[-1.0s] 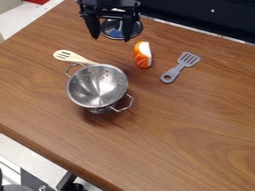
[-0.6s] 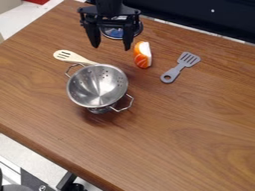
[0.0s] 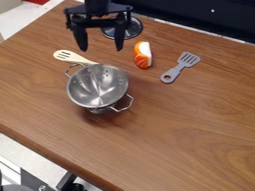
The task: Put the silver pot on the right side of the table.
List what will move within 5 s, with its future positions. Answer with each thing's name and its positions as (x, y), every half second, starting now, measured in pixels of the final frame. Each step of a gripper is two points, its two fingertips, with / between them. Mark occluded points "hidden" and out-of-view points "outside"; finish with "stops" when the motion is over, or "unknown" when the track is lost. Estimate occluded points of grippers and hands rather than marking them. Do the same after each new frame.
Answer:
silver colander pot: (98, 88) (98, 88) (98, 88) (98, 88) (96, 87) (94, 87) (87, 85) (95, 86) (118, 85) (155, 85) (177, 85)
black robot gripper: (84, 51)/(119, 51) (93, 64)/(129, 61) (101, 76)/(136, 75) (104, 84)/(132, 83) (110, 89)/(129, 89) (114, 92)/(125, 93) (109, 87)/(118, 89) (116, 86)/(125, 87) (141, 84)/(149, 85) (177, 86)/(185, 86) (197, 87)/(207, 85)

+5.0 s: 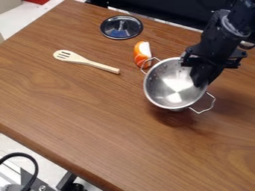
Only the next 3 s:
silver colander pot: (177, 85) (181, 86) stops
black robot gripper: (197, 87)/(207, 85) (199, 89)/(212, 88) (191, 94)/(216, 93) (184, 95)/(218, 91) (179, 85)/(215, 79) (155, 72)/(193, 66) (114, 73)/(153, 67)

